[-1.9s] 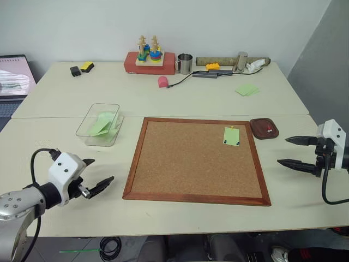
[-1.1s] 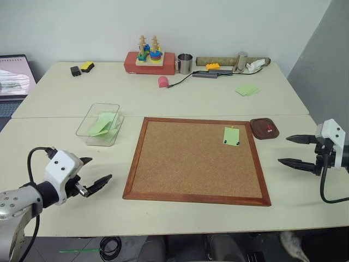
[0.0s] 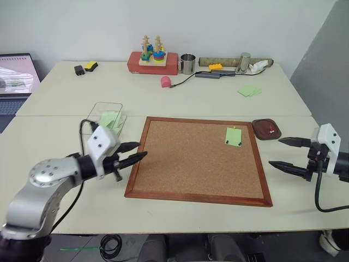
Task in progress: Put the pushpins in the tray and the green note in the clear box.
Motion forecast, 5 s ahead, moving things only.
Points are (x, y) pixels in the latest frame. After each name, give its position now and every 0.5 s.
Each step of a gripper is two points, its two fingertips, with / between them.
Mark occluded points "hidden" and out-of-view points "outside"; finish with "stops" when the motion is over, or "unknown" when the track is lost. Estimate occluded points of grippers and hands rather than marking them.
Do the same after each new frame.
left gripper: (141, 144)/(148, 152) (177, 151)/(180, 155) (198, 155)/(200, 157) stops
right gripper: (278, 140)/(268, 162) (261, 128)/(246, 145) (248, 121)/(231, 132) (242, 123)/(229, 130) (236, 125)/(230, 128) (233, 126)/(231, 127) (236, 116)/(234, 118) (262, 112)/(261, 114) (266, 123)/(262, 127) (266, 115)/(256, 121) (255, 127)/(246, 132)

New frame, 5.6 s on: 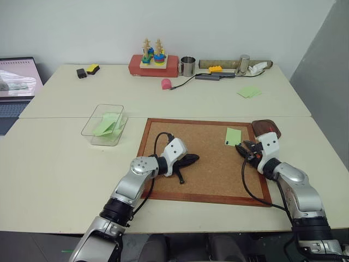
green paper note: (233, 137) (233, 137) (233, 137) (233, 137) (233, 137) (233, 137) (234, 137) (234, 137) (234, 137) (234, 136) (233, 124)
right gripper: (243, 141)/(235, 145) (240, 142)/(238, 144) (243, 133)/(241, 135) (262, 124)/(260, 126) (265, 124)/(262, 126) (267, 116)/(263, 116) (253, 123)/(242, 126) (236, 139)/(225, 146) (229, 139)/(225, 143) (228, 139)/(226, 141) (225, 129)/(224, 131)

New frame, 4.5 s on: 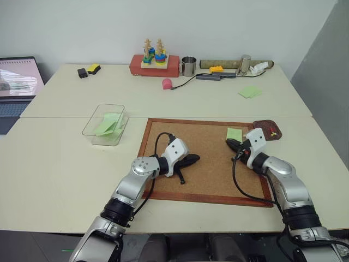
green paper note: (234, 136) (232, 123) (218, 120) (207, 121) (203, 122) (198, 123) (197, 126) (201, 128) (177, 116) (136, 112) (108, 118)
left gripper: (198, 156)/(200, 158) (197, 150)/(200, 152) (194, 128)/(200, 130) (207, 124)/(212, 124) (204, 121)/(208, 122) (201, 119)/(203, 119) (201, 122)/(203, 122) (206, 124)/(207, 124) (180, 111)/(182, 112) (131, 101)/(138, 102) (94, 98)/(107, 100)
right gripper: (227, 139)/(226, 141) (224, 129)/(223, 131) (212, 134)/(211, 136) (204, 137)/(203, 139) (203, 134)/(201, 136) (201, 132)/(200, 134) (261, 126)/(259, 127) (265, 126)/(262, 129) (257, 100)/(244, 112) (223, 108)/(215, 125) (207, 117)/(202, 136)

